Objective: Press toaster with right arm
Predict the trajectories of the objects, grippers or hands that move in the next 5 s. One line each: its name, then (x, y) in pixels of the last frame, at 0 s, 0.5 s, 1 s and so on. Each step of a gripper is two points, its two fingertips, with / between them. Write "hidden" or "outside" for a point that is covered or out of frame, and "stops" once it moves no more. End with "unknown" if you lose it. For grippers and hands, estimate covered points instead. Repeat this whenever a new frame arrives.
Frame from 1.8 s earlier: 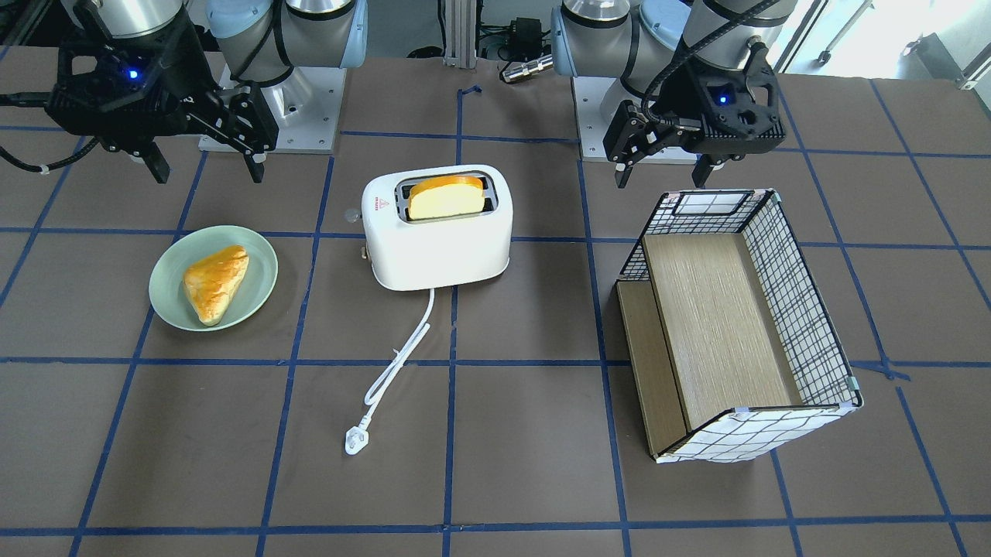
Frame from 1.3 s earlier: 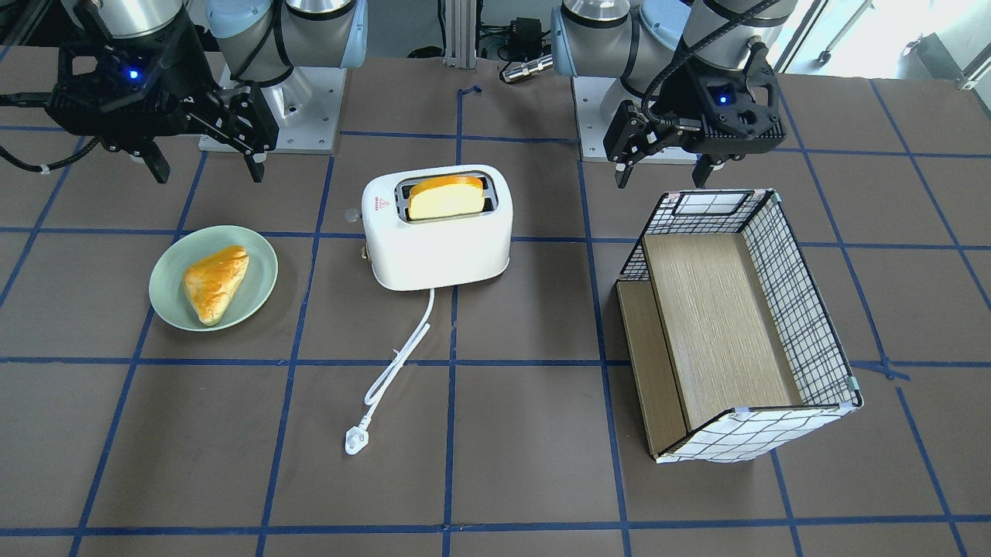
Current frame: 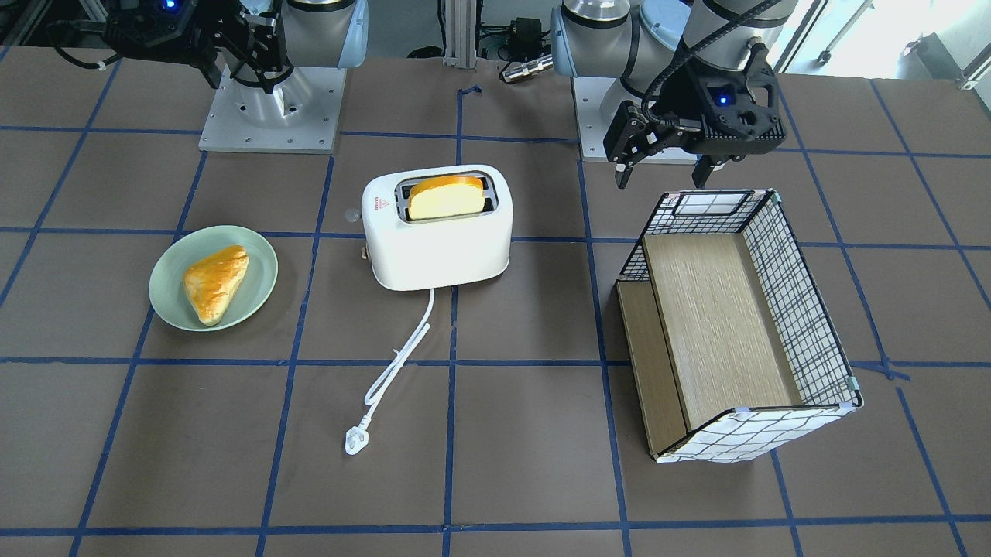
robot's right gripper: (273, 89)/(210, 83) (269, 88)/(268, 87) (292, 128)/(292, 128) (297, 165)/(297, 165) (328, 189)/(328, 189) (331, 205)/(331, 205) (343, 208)/(343, 209) (351, 210)/(350, 210) (352, 216)/(352, 216) stops

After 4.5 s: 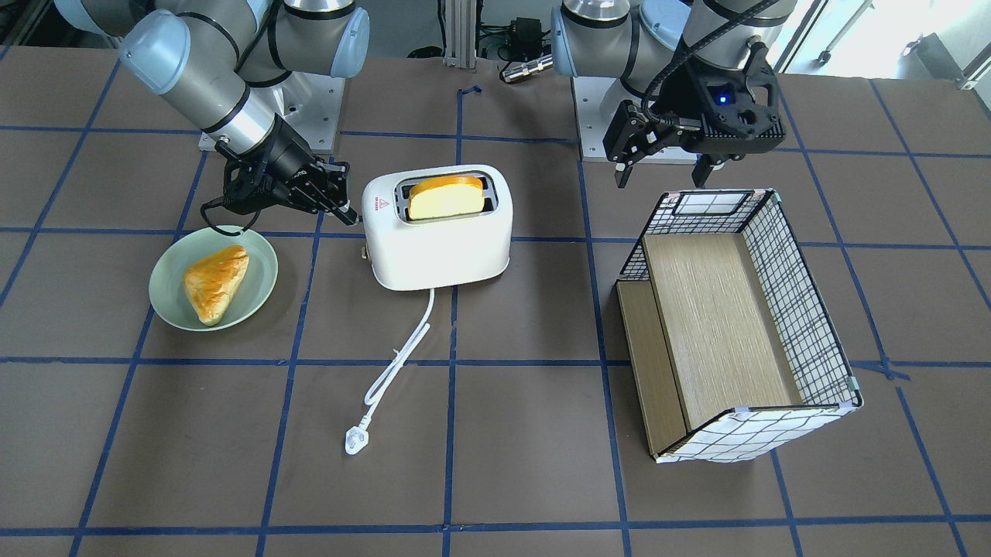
robot's right gripper: (353, 220)/(353, 220) (357, 221)/(357, 221) (360, 221)/(360, 221) (358, 228)/(358, 229) (347, 241)/(347, 241) (320, 247)/(320, 247) (275, 228)/(275, 228) (232, 173)/(204, 175) (230, 133)/(145, 136) (259, 142)/(171, 143) (259, 165)/(169, 167)

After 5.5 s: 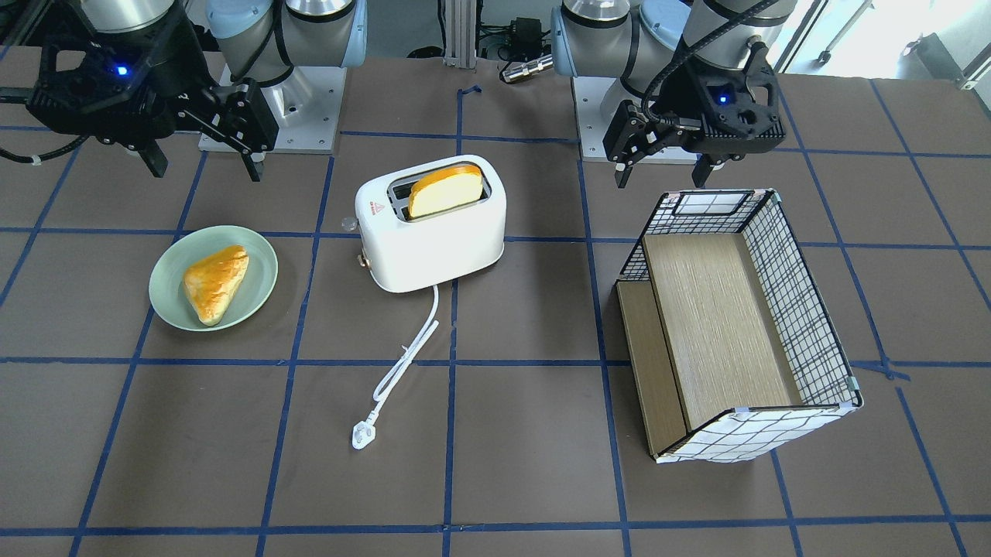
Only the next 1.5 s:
robot's right gripper: (255, 175)/(166, 171) (257, 185)/(170, 179) (250, 205)/(162, 199) (243, 200)/(155, 192)

